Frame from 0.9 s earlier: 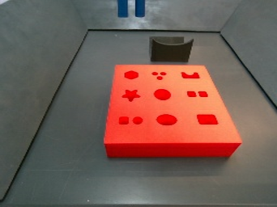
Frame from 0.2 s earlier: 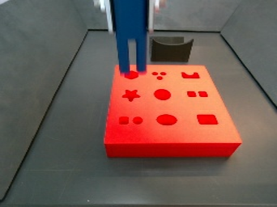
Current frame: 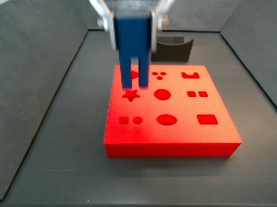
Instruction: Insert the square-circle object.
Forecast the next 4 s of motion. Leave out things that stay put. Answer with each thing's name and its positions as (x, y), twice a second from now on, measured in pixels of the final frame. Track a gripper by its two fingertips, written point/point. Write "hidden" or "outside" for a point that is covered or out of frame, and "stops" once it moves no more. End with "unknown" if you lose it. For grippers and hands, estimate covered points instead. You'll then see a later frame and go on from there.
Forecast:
blue square-circle peg: (134, 51) (135, 69) (137, 87) (133, 91) (130, 93) (130, 97) (131, 102) (129, 110) (128, 114)
gripper: (147, 46)/(119, 47) (154, 81)/(127, 81) (148, 90)/(123, 88) (144, 88)/(120, 87) (140, 93)/(117, 92) (143, 95)/(120, 95) (141, 99)/(119, 98) (139, 109)/(117, 108) (138, 113)/(117, 112)

